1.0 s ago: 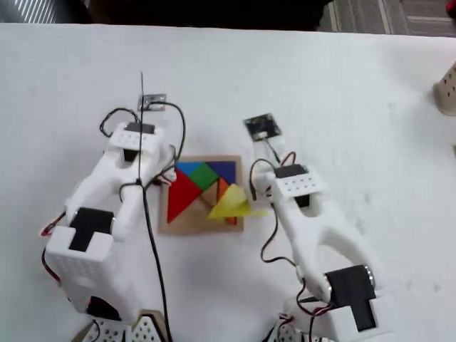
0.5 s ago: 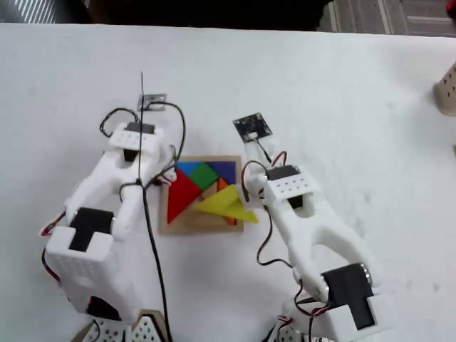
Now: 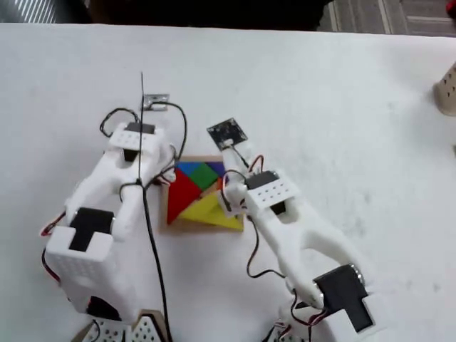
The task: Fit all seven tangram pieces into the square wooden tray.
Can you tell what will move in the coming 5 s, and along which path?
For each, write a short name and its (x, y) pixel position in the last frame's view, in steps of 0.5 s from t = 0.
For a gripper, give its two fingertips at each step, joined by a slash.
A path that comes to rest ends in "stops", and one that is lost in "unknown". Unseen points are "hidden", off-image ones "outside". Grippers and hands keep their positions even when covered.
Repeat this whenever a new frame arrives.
large yellow triangle: (212, 212) (202, 214) (196, 217) stops
left gripper: (170, 178)/(157, 177) (170, 178)/(157, 177) (170, 178)/(157, 177) (170, 178)/(157, 177) (190, 182)/(180, 179) (210, 195)/(202, 190) (220, 203)/(213, 198) (218, 201)/(211, 196) (215, 197)/(207, 192) (214, 199)/(206, 194) (213, 202)/(206, 197)
right gripper: (226, 204)/(237, 199) (217, 207)/(227, 201) (209, 209)/(219, 203) (246, 196)/(257, 192) (301, 213)/(313, 213) (312, 218)/(323, 219) stops

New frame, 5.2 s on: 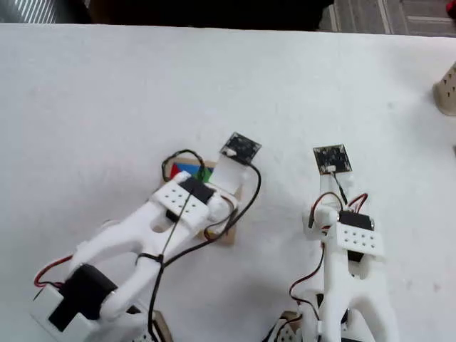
left gripper: (213, 203)/(206, 198) (197, 191)/(188, 187) (212, 183)/(204, 179) (215, 181)/(206, 177) (217, 181)/(209, 177) (219, 181)/(211, 177) (222, 181)/(214, 177) (172, 187)/(163, 184) (128, 219)/(118, 217) (106, 233)/(96, 233) (110, 235)/(100, 234)
right gripper: (311, 218)/(322, 219) (311, 218)/(322, 219) (311, 218)/(322, 219) (311, 218)/(322, 219) (310, 218)/(321, 218) (308, 217)/(320, 218) (307, 217)/(318, 217) (302, 219)/(313, 219) (284, 234)/(294, 231) (280, 244)/(291, 240) (280, 244)/(291, 240)

